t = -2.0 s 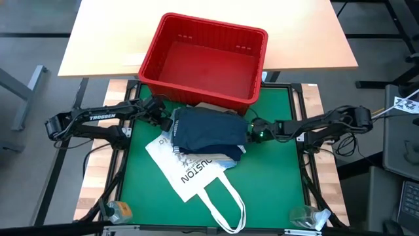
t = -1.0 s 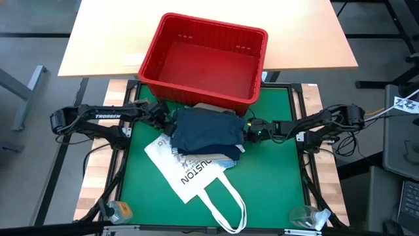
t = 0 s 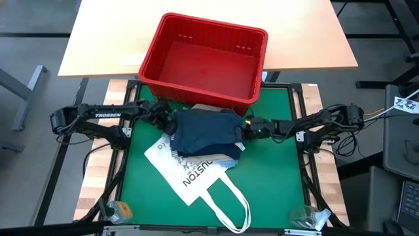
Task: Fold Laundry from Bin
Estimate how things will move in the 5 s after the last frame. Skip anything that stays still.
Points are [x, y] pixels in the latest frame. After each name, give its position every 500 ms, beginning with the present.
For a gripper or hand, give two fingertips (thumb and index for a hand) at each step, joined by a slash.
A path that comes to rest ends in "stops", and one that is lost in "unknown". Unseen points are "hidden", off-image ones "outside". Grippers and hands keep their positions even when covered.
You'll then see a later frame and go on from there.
robot's left gripper: [175, 132]/[175, 132] [177, 129]/[178, 130] [174, 135]/[174, 135] [167, 136]/[170, 138] [156, 144]/[160, 146] [153, 138]/[157, 140] [155, 144]/[159, 146] [160, 143]/[164, 145] [165, 140]/[169, 141] [177, 134]/[180, 136] [177, 138]/[180, 139]

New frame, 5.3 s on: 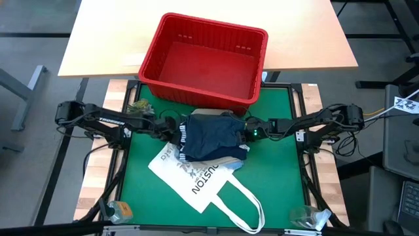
robot's left gripper: [175, 140]/[179, 141] [176, 140]/[179, 141] [179, 141]/[183, 141] [183, 140]/[186, 141] [185, 140]/[188, 141] [186, 135]/[189, 135] [185, 135]/[188, 135] [185, 136]/[188, 137] stops
robot's right gripper: [237, 138]/[238, 138] [237, 138]/[238, 138] [238, 138]/[238, 138] [238, 138]/[238, 137] [238, 138]/[239, 138] [238, 138]/[239, 138] [238, 139]/[239, 139] [237, 141]/[240, 141] [238, 146]/[243, 146] [242, 155]/[246, 155] [243, 155]/[247, 155]

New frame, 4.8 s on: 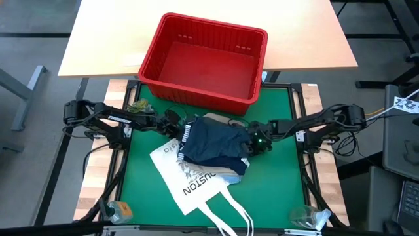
white printed tote bag: [193, 177] [193, 178] [194, 178] [194, 178] [194, 179] [193, 181] [194, 182] [196, 183] [198, 185] stops
robot's left gripper: [185, 138]/[188, 139] [185, 138]/[188, 139] [189, 139]/[189, 139] [198, 136]/[198, 136] [199, 135]/[199, 135] [194, 138]/[194, 138] [183, 141]/[184, 142] [176, 142]/[180, 144] [180, 144]/[184, 146] [180, 148]/[183, 150] [184, 149]/[187, 150]
robot's right gripper: [246, 158]/[251, 157] [239, 151]/[243, 151] [238, 148]/[239, 148] stops

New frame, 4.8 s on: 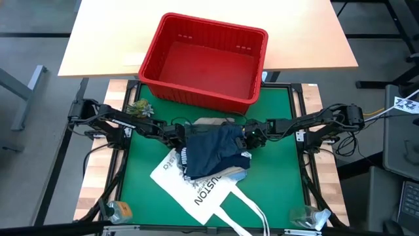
stack of folded clothes: [215, 149] [216, 150] [215, 153] [212, 153] [210, 150] [209, 147] [206, 141] [204, 131] [203, 115] [202, 101] [202, 91]
robot's left gripper: [183, 148]/[185, 150] [188, 149]/[189, 150] [188, 156]/[188, 156] [191, 153]/[191, 153] [194, 150]/[194, 150] [197, 146]/[197, 146] [193, 139]/[193, 139] [192, 129]/[192, 129] [191, 115]/[191, 115] [194, 94]/[194, 94] [196, 87]/[196, 87]
robot's right gripper: [238, 149]/[238, 149] [238, 149]/[238, 149] [233, 150]/[234, 150] [229, 148]/[229, 148] [221, 143]/[221, 143] [217, 139]/[217, 139] [214, 136]/[214, 136] [213, 129]/[213, 129] [213, 116]/[213, 116] [214, 101]/[214, 101] [213, 94]/[213, 94]

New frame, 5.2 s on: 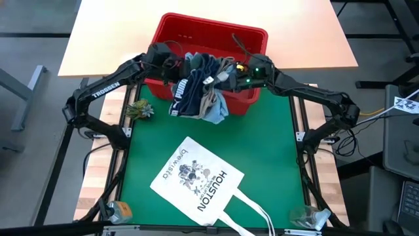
stack of folded clothes: [202, 87] [204, 73] [207, 62] [207, 62] [207, 64] [205, 65] [204, 65] [203, 66] stops
hand on the left: outside outside outside [178, 208]/[172, 199] [176, 198]/[170, 190] [170, 193]/[161, 184] [168, 194]/[159, 184] [166, 192]/[155, 183] [162, 195]/[149, 183] [169, 211]/[156, 195] [177, 228]/[167, 208]
hand on the right: outside outside outside [236, 224]/[242, 216] [235, 221]/[241, 212] [238, 218]/[247, 209] stops
robot's left gripper: [196, 80]/[196, 80] [197, 66]/[197, 66] [196, 56]/[196, 56] [197, 53]/[197, 53] [193, 58]/[193, 58] [187, 54]/[187, 54] [185, 54]/[185, 54] [182, 54]/[185, 54] [178, 42]/[183, 43] [195, 45]/[198, 47] [205, 53]/[209, 56]
robot's right gripper: [214, 86]/[214, 86] [216, 74]/[216, 74] [220, 61]/[220, 61] [222, 61]/[222, 61] [223, 65]/[223, 65] [225, 61]/[226, 61] [227, 60]/[227, 61] [227, 60]/[227, 61] [226, 57]/[227, 58] [225, 54]/[225, 54] [221, 49]/[221, 49]

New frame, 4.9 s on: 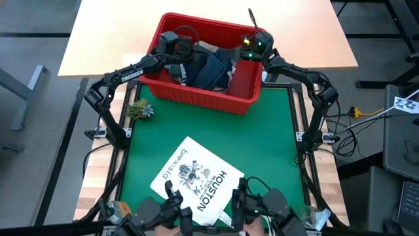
hand on the left: [179, 228]/[170, 208] [166, 229]/[157, 207] [166, 230]/[156, 208] [170, 231]/[159, 211] [171, 232]/[160, 212] [172, 233]/[161, 213] [174, 233]/[162, 214] [174, 233]/[162, 214] [174, 233]/[162, 214] [175, 235]/[164, 216] outside
hand on the right: [243, 226]/[249, 207] [242, 229]/[247, 207] [238, 223]/[251, 204] [238, 228]/[251, 209] [235, 227]/[250, 209] [233, 226]/[248, 209] [230, 225]/[245, 208] [229, 223]/[242, 207] [227, 221]/[238, 206] [221, 220]/[230, 206] [221, 220]/[230, 206]
robot's left gripper: [205, 53]/[208, 56] [198, 47]/[201, 49] [196, 52]/[199, 55] [197, 55]/[200, 59] [199, 58]/[202, 61] [199, 57]/[202, 61] [199, 57]/[202, 60] [199, 57]/[202, 60] [199, 57]/[202, 60] [199, 59]/[202, 64] [204, 67]/[207, 72]
robot's right gripper: [223, 52]/[223, 52] [217, 38]/[218, 37] [221, 51]/[226, 46] [224, 62]/[230, 58] [223, 64]/[229, 59] [219, 65]/[226, 60] [222, 67]/[229, 62] [221, 69]/[228, 64] [218, 68]/[221, 66] [211, 60]/[213, 59] [211, 60]/[212, 59]

